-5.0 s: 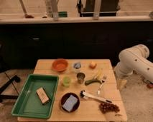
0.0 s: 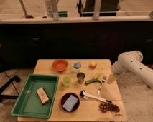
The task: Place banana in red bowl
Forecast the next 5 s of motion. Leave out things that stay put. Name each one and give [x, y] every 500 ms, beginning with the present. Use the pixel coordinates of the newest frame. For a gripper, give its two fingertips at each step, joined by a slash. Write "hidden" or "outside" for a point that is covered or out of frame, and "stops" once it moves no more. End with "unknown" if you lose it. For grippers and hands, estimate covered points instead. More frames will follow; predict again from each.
robot's right gripper: [108, 83]/[110, 69] [105, 82]/[108, 68] [103, 81]/[106, 68] [102, 81]/[105, 68] [101, 81]/[104, 69] [101, 82]/[104, 71] [100, 82]/[103, 70] [100, 81]/[101, 68] [99, 79]/[97, 66] [99, 80]/[96, 68] [100, 80]/[96, 68]

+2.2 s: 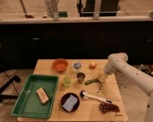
yellow banana: [98, 75] [98, 75] [98, 75] [98, 75] [98, 75] [98, 75] [98, 75] [98, 74] [96, 74] [94, 73] [93, 72]
robot's right gripper: [101, 81]/[104, 70] [100, 82]/[104, 71] [101, 82]/[103, 70] [99, 80]/[99, 67] [99, 79]/[96, 67] [100, 80]/[96, 68] [101, 80]/[96, 68] [100, 79]/[96, 68] [99, 79]/[94, 67] [99, 80]/[95, 68] [99, 78]/[96, 72]

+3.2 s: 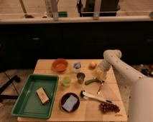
yellow banana: [99, 75] [97, 74] [95, 73] [94, 73] [92, 72] [91, 71] [89, 71] [87, 70] [86, 69] [84, 69] [82, 68]
robot's right gripper: [101, 80]/[96, 68] [100, 79]/[95, 68] [99, 79]/[94, 68] [100, 79]/[96, 69] [98, 76]/[97, 73] [98, 75]/[98, 74] [99, 74]/[99, 73] [98, 71]/[98, 71] [93, 70]/[93, 69] [87, 69]/[87, 68] [81, 68]/[80, 67]

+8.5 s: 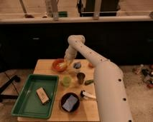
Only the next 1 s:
yellow banana: [64, 64] [62, 63] [60, 63]
robot's right gripper: [66, 64]/[65, 64] [63, 63]/[63, 63] [62, 63]/[62, 63]

